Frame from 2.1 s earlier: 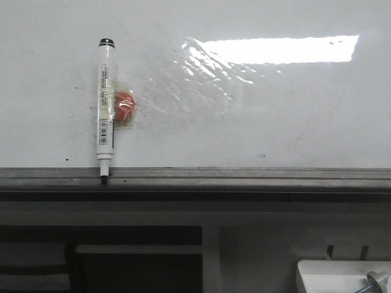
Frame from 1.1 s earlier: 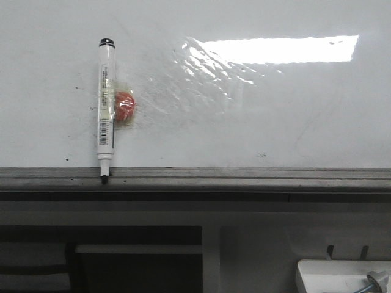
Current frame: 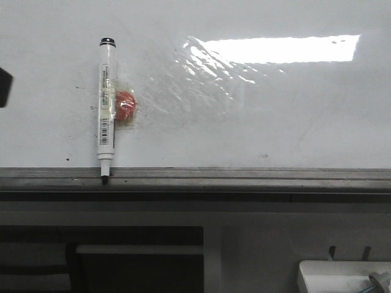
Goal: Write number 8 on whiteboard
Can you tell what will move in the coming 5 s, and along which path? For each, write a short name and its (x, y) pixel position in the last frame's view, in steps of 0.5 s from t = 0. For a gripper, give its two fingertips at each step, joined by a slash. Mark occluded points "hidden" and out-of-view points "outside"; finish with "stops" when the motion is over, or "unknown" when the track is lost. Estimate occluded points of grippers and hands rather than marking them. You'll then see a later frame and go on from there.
white marker with taped red magnet: (108, 108) (108, 108) (126, 73) (128, 42) (127, 36) (140, 36) (266, 0) (309, 0) (324, 0) (312, 33) (316, 57)
left gripper: (10, 90)/(0, 40) (97, 129)/(75, 69) (116, 137)/(101, 108) (101, 143)/(99, 121) (90, 144)/(95, 117) (91, 134)/(91, 105) outside outside outside outside outside
right gripper: outside outside outside (269, 0)/(296, 6) (142, 24)/(208, 19) (86, 30)/(146, 18) outside outside outside (288, 41)/(309, 37) (297, 53)/(317, 48)

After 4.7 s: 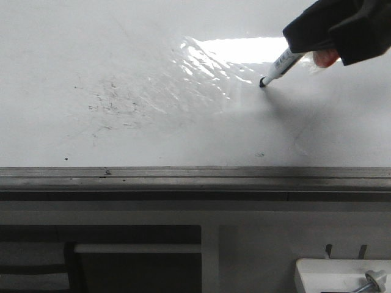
white marker with taped red magnet: (307, 46) (321, 65) (336, 84) (328, 67) (313, 35) (311, 36) (311, 53) (214, 101) (206, 103) (198, 105) (186, 90)
left gripper: outside outside outside outside outside outside (5, 122)/(27, 74) (112, 136)/(117, 95) (142, 165)/(146, 126) (172, 194)/(175, 158) (182, 184)/(175, 161)
right gripper: (288, 41)/(309, 37) (303, 61)/(322, 56) (317, 81)/(336, 75) (308, 66)/(327, 60) (293, 35)/(312, 29) (291, 35)/(308, 26) (288, 48)/(302, 34) (168, 105)/(186, 79) (156, 107)/(179, 86) (144, 108)/(171, 92) (125, 98)/(174, 82)

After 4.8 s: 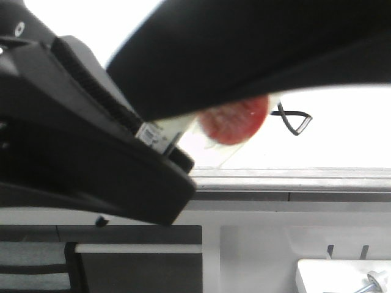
white marker with taped red magnet: (194, 100) (167, 77) (131, 61) (159, 69) (186, 76) (184, 88) (183, 95) stops
left gripper: (185, 201)/(186, 170) (169, 156)/(156, 144) (141, 114)/(127, 110) (180, 106)/(158, 115) (218, 99)/(190, 121) (217, 83)/(205, 113) (217, 73)/(214, 109) outside outside outside outside

